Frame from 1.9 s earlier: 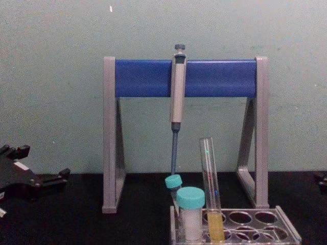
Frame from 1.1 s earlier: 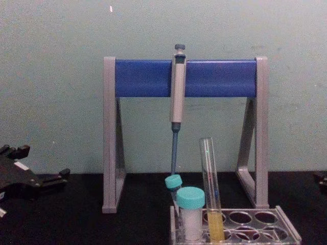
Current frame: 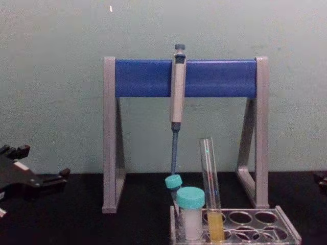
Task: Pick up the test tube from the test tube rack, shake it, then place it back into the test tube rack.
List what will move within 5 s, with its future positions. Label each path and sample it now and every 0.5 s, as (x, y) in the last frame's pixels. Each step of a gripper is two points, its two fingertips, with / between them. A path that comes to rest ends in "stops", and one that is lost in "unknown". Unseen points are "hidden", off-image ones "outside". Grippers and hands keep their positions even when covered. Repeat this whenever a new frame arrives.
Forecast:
robot's right gripper: (318, 175)/outside (318, 175)/outside (317, 175)/outside (294, 178)/outside (248, 180)/(286, 163) (209, 184)/(246, 165) (189, 180)/(223, 162) (186, 182)/(220, 164) (186, 184)/(220, 166) (189, 181)/(216, 167) (199, 176)/(209, 171)

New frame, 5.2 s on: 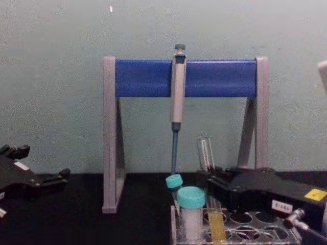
glass test tube with yellow liquid: (212, 193) (213, 189) (221, 182) (228, 163) (231, 133) (240, 118) (250, 119) (257, 138) (236, 126) (241, 115) (253, 113)
robot's right gripper: (201, 176)/(209, 171) (202, 170)/(210, 166) (214, 162)/(222, 158) (220, 138)/(229, 135) (227, 97)/(235, 94) (230, 90)/(239, 88) (248, 87)/(258, 85) (255, 109)/(264, 106) (225, 95)/(234, 94) (236, 87)/(245, 85) (249, 85)/(258, 83)

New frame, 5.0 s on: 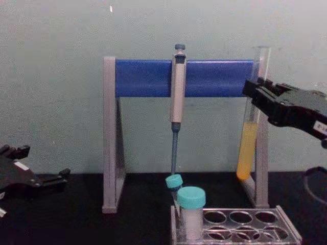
glass test tube with yellow liquid: (253, 113) (276, 121) (246, 139) (232, 121) (252, 119) (271, 119) (264, 141) (228, 125) (245, 117) (248, 115) (248, 115)
robot's right gripper: (249, 85)/(258, 83) (269, 92)/(279, 89) (240, 107)/(249, 104) (226, 93)/(236, 90) (242, 88)/(251, 86) (264, 91)/(274, 88) (254, 109)/(263, 106) (221, 96)/(230, 93) (241, 89)/(251, 86) stops

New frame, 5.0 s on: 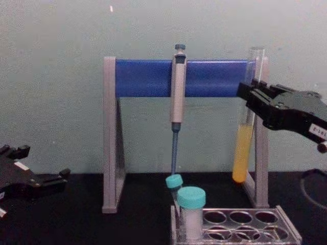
glass test tube with yellow liquid: (248, 115) (245, 118) (240, 132) (234, 146) (230, 158) (227, 170) (225, 180) (222, 187) (221, 192) stops
robot's right gripper: (242, 87)/(252, 85) (240, 90)/(249, 87) (237, 100)/(245, 98) (230, 114)/(237, 111) (226, 125)/(234, 122) (221, 140)/(229, 136) (218, 153)/(225, 150) (215, 165)/(223, 161) (213, 172)/(221, 169) (213, 175)/(221, 171) (211, 175)/(222, 170)

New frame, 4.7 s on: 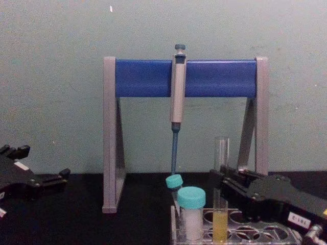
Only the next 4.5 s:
robot's right gripper: (213, 175)/(221, 171) (207, 176)/(224, 168) (200, 180)/(231, 165) (199, 178)/(232, 162) (222, 103)/(259, 91) (291, 109)/outside (285, 188)/outside (286, 204)/outside stops

